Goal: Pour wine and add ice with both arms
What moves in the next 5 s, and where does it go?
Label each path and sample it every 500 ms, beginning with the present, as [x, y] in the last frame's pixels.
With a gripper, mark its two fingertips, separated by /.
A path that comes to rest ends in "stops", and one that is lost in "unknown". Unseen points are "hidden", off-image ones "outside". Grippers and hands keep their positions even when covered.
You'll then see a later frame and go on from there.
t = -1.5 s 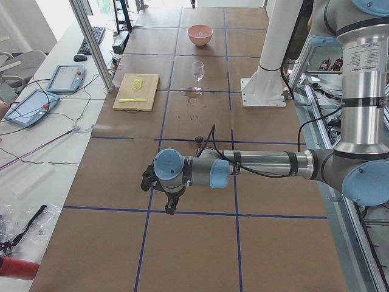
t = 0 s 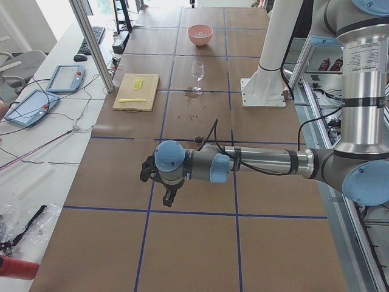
robot's left gripper: [171, 200]/[179, 180] [169, 197]/[176, 176] [168, 193]/[174, 172] [168, 181]/[173, 161] [176, 152]/[180, 135] [195, 133]/[196, 118] [213, 138]/[212, 125] [218, 139]/[215, 127] [213, 146]/[209, 134] [203, 150]/[200, 139] [199, 152]/[197, 142]

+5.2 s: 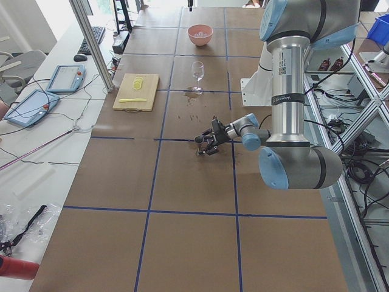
small metal jigger: [199, 145] [199, 145] [199, 145] [199, 145] [198, 139] [194, 123] [191, 94] [191, 76] [193, 68] [196, 66] [198, 65]
robot's left gripper: [199, 153]/[196, 143] [197, 153]/[195, 143] [194, 152]/[192, 143] [193, 153]/[192, 146] [192, 149]/[191, 146] [189, 129]/[189, 126] [185, 96]/[185, 94] [185, 75]/[186, 73] [187, 71]/[188, 70] [191, 69]/[192, 69] [191, 68]/[193, 68]

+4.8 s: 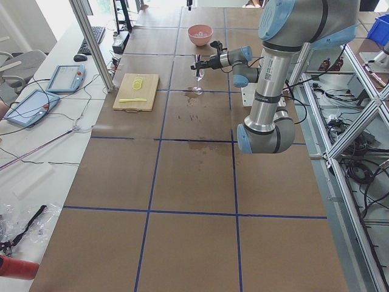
small metal jigger: [198, 65] [197, 65] [197, 65] [196, 64] [195, 64] [195, 63] [194, 68] [192, 78] [192, 98] [193, 121] [192, 133]
robot's left gripper: [191, 69]/[193, 69] [191, 67]/[193, 68] [191, 67]/[193, 68] [190, 68]/[191, 71] [189, 69]/[191, 72] [189, 69]/[190, 72] [186, 64]/[187, 67] [185, 79]/[187, 79] [186, 100]/[187, 99] [187, 131]/[188, 129] [188, 152]/[189, 149]
robot's right gripper: [191, 12]/[189, 8] [191, 12]/[189, 8] [191, 12]/[189, 8] [191, 12]/[189, 8] [191, 12]/[189, 8] [191, 12]/[189, 8] [190, 13]/[189, 9] [190, 13]/[188, 9] [190, 19]/[189, 15] [190, 24]/[189, 21] [190, 24]/[190, 21]

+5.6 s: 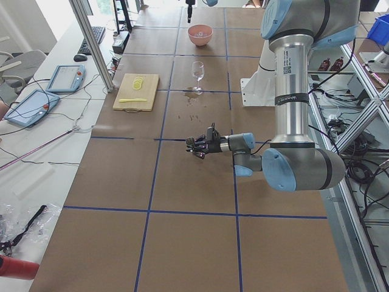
robot's left gripper: [187, 150]/[187, 147] [185, 146]/[186, 143] [185, 146]/[186, 143] [186, 148]/[187, 145] [187, 150]/[188, 145] [188, 152]/[190, 144] [192, 155]/[196, 143] [201, 163]/[207, 150] [203, 175]/[212, 163] [196, 184]/[208, 173] [194, 185]/[206, 174]
robot's right gripper: [190, 24]/[190, 21] [190, 24]/[190, 21] [190, 24]/[190, 21] [190, 24]/[190, 21] [190, 25]/[190, 21] [190, 24]/[190, 21] [191, 24]/[190, 21] [191, 24]/[191, 21] [193, 28]/[194, 24] [198, 34]/[199, 29] [200, 36]/[203, 32]

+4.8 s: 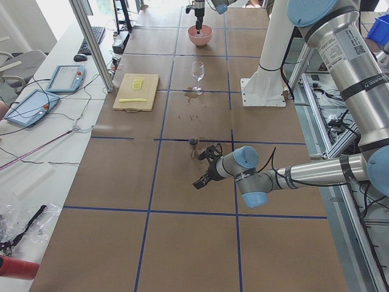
robot's left gripper: [195, 185]/[207, 174] [193, 185]/[205, 174] [190, 186]/[202, 175] [175, 197]/[188, 183] [170, 199]/[179, 180] [173, 204]/[181, 183] [173, 204]/[182, 184] [177, 206]/[186, 186] [178, 206]/[187, 186] [170, 210]/[179, 190] [156, 204]/[164, 184]
robot's right gripper: [199, 35]/[201, 31] [201, 37]/[204, 33] [201, 36]/[202, 35] [195, 29]/[195, 28] [188, 33]/[189, 33] [195, 52]/[197, 52] [204, 63]/[206, 63] [201, 63]/[203, 62] [198, 62]/[202, 60] [191, 44]/[197, 41] [187, 24]/[189, 19]

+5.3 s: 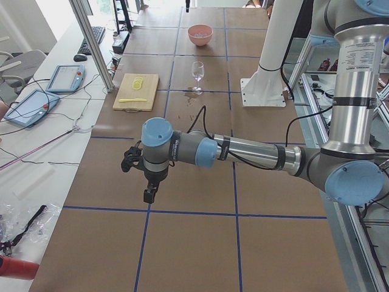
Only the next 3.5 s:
robot's left gripper: [152, 201]/[161, 181] [158, 200]/[165, 179] [164, 206]/[171, 184] [166, 209]/[173, 187] [165, 205]/[173, 184] stops
robot's right gripper: [188, 14]/[188, 9] [192, 8]/[191, 3] [192, 5]/[190, 1] [191, 5]/[190, 1] [191, 5]/[190, 1] [194, 7]/[193, 3] stops

